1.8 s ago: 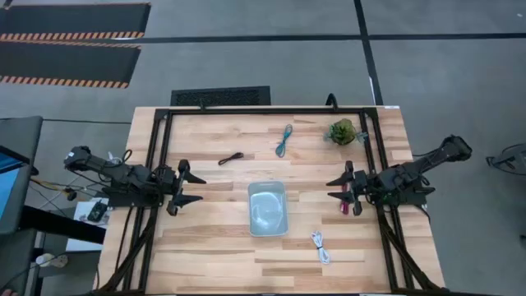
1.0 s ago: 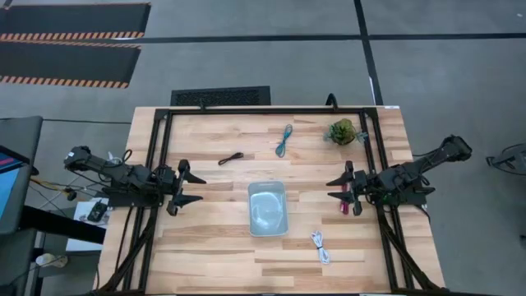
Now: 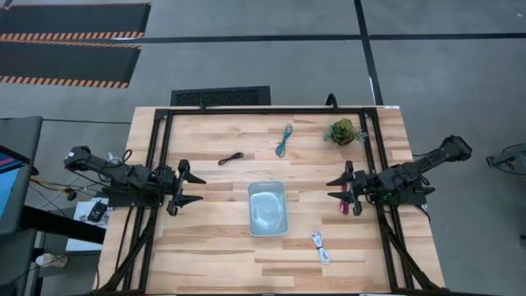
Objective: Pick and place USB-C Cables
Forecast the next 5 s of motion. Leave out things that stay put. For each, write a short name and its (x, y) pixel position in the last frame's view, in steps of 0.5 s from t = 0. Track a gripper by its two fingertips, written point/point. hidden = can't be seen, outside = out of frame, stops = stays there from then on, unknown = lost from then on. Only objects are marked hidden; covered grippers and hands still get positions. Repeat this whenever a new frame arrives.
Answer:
robot's left gripper: (206, 184)/(203, 198) (206, 185)/(203, 197) (206, 178)/(204, 191) (205, 175)/(202, 186) (205, 174)/(202, 185) (202, 167)/(198, 175) (198, 155)/(197, 164) (200, 155)/(200, 162) stops
robot's right gripper: (327, 195)/(326, 185) (327, 194)/(326, 184) (328, 192)/(326, 183) (331, 175)/(330, 168) (331, 171)/(331, 164) (334, 158)/(335, 153) (333, 153)/(336, 148) (347, 176)/(352, 175) (343, 191)/(355, 186) (343, 185)/(354, 184) (342, 186)/(351, 185)

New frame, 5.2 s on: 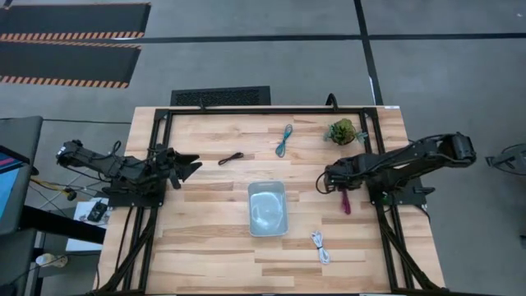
magenta bundled cable: (344, 193) (344, 193) (329, 176) (307, 161) (289, 164) (279, 176) (266, 192) (257, 199) (252, 200) stops
robot's left gripper: (199, 157)/(202, 164) (199, 157)/(202, 164) (199, 157)/(202, 164) (200, 157)/(202, 165) (211, 164)/(211, 176) (229, 175)/(228, 189) (243, 186)/(242, 201) (252, 193)/(251, 208) (252, 195)/(250, 210) (253, 192)/(251, 208) (253, 190)/(252, 205)
robot's right gripper: (343, 186)/(349, 185) (344, 185)/(345, 185) (329, 167)/(329, 167) (303, 155)/(303, 155) (286, 158)/(286, 158) (277, 170)/(277, 170) (267, 191)/(267, 190) (253, 199)/(253, 198) (250, 199)/(250, 198) stops

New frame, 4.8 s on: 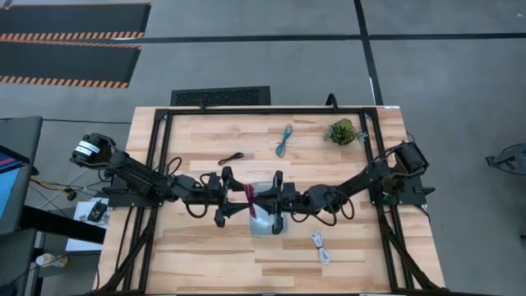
magenta bundled cable: (251, 200) (251, 198) (251, 196) (251, 194) (256, 190) (261, 190) (259, 201) (259, 210) (265, 209) stops
robot's left gripper: (253, 189)/(252, 204) (253, 195)/(252, 204) (253, 198)/(253, 198) (253, 194)/(253, 194) (253, 188)/(253, 188) (257, 192)/(257, 192) (253, 204)/(253, 204) (258, 202)/(258, 202) (265, 204)/(265, 204) stops
robot's right gripper: (249, 199)/(249, 197) (249, 199)/(249, 197) (248, 196)/(248, 194) (248, 196)/(249, 189) (264, 199)/(266, 187) (287, 206)/(288, 193) (293, 212)/(293, 199) stops

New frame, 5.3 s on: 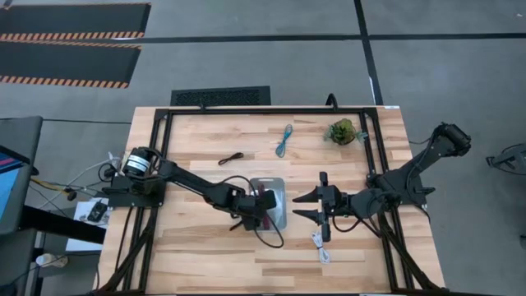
robot's left gripper: (263, 206)/(263, 206) (260, 209)/(260, 209) (260, 208)/(258, 208) (267, 209)/(264, 209) (269, 202)/(262, 204) (249, 174)/(245, 183) (196, 160)/(195, 172) (216, 184)/(215, 191) stops
robot's right gripper: (293, 211)/(294, 200) (293, 211)/(294, 201) (293, 211)/(294, 201) (293, 212)/(294, 200) (293, 213)/(294, 200) (295, 211)/(296, 198) (312, 214)/(317, 207) (321, 233)/(328, 227) (315, 259)/(324, 251) (320, 246)/(326, 242) (319, 244)/(322, 241)

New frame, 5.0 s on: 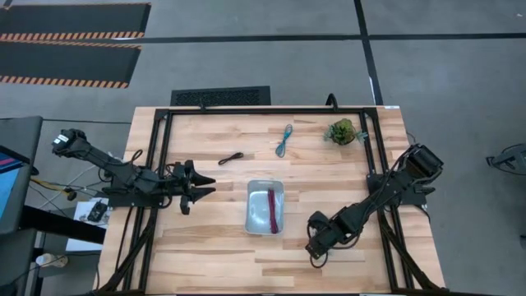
white bundled cable: hidden (321, 237) (320, 236) (317, 227) (310, 207) (306, 190) (283, 200) (281, 190) (288, 173) (269, 176) (265, 176)
robot's left gripper: (215, 182)/(215, 189) (216, 182)/(215, 189) (216, 182)/(215, 190) (216, 182)/(215, 189) (215, 181)/(215, 189) (215, 179)/(214, 186) (214, 177)/(214, 185) (214, 178)/(214, 186) (214, 176)/(214, 185) (225, 175)/(225, 184) (253, 167)/(253, 176)
robot's right gripper: (319, 244)/(322, 241) (314, 239)/(319, 233) (313, 241)/(321, 232) (320, 235)/(322, 233) (312, 219)/(312, 219) (305, 184)/(306, 184) (291, 192)/(291, 192) (269, 181)/(269, 181) (292, 172)/(292, 172) (264, 175)/(264, 175) (263, 175)/(263, 175)

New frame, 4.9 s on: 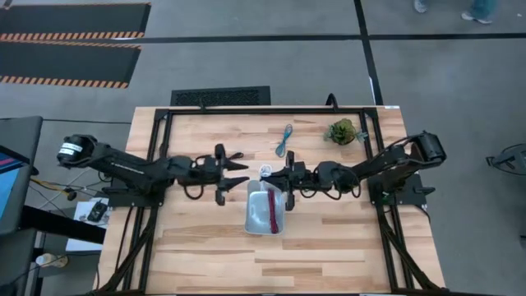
white bundled cable: (265, 177) (269, 173) (268, 177) (268, 177) (268, 177) (268, 178) (268, 178) (267, 176) (265, 172) (252, 166) (253, 180)
robot's left gripper: (249, 168)/(249, 178) (264, 169)/(263, 179) (264, 170)/(263, 180) (267, 171)/(265, 180) (269, 170)/(267, 179) (268, 171)/(268, 177) (268, 173)/(268, 176) (268, 171)/(268, 173) (265, 168)/(265, 170) (251, 160)/(251, 162) (252, 173)/(253, 176)
robot's right gripper: (262, 176)/(262, 176) (266, 174)/(266, 174) (265, 178)/(265, 177) (265, 178)/(265, 178) (265, 179)/(265, 179) (265, 180)/(265, 179) (265, 180)/(265, 179) (265, 181)/(265, 175) (267, 182)/(268, 170) (296, 170)/(297, 158) (315, 167)/(319, 157)

